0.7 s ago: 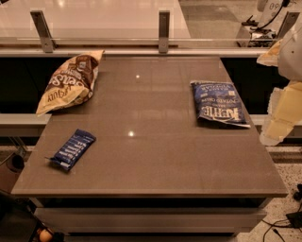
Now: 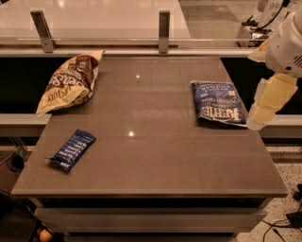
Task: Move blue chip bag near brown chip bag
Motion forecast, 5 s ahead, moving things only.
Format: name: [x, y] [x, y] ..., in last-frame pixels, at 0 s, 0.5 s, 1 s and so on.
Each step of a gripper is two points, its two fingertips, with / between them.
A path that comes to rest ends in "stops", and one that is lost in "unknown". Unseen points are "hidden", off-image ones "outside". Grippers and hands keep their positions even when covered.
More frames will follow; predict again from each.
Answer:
blue chip bag: [218, 104] [218, 104] [218, 104] [218, 104] [218, 104] [218, 101] [215, 98] [215, 97] [216, 97] [216, 89] [213, 76]
robot gripper: [252, 127]/[249, 56] [241, 118]/[243, 59] [230, 110]/[237, 63] [220, 105]/[231, 66] [216, 108]/[228, 74] [213, 108]/[223, 82] [209, 105]/[214, 94] [210, 104]/[214, 95] [211, 104]/[214, 97] [212, 94]/[214, 88] [210, 82]/[212, 76]

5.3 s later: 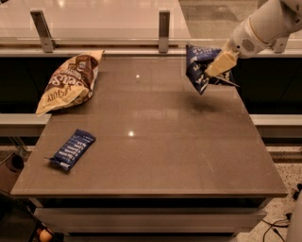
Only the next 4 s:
blue chip bag: [209, 68] [193, 58] [176, 53] [160, 53] [145, 53] [135, 56] [126, 59] stops
robot gripper: [207, 73]/[209, 68] [192, 64]/[194, 59] [174, 60]/[177, 55] [158, 60]/[161, 55] [143, 60]/[146, 55] [133, 62]/[136, 57] [123, 64]/[126, 59] stops

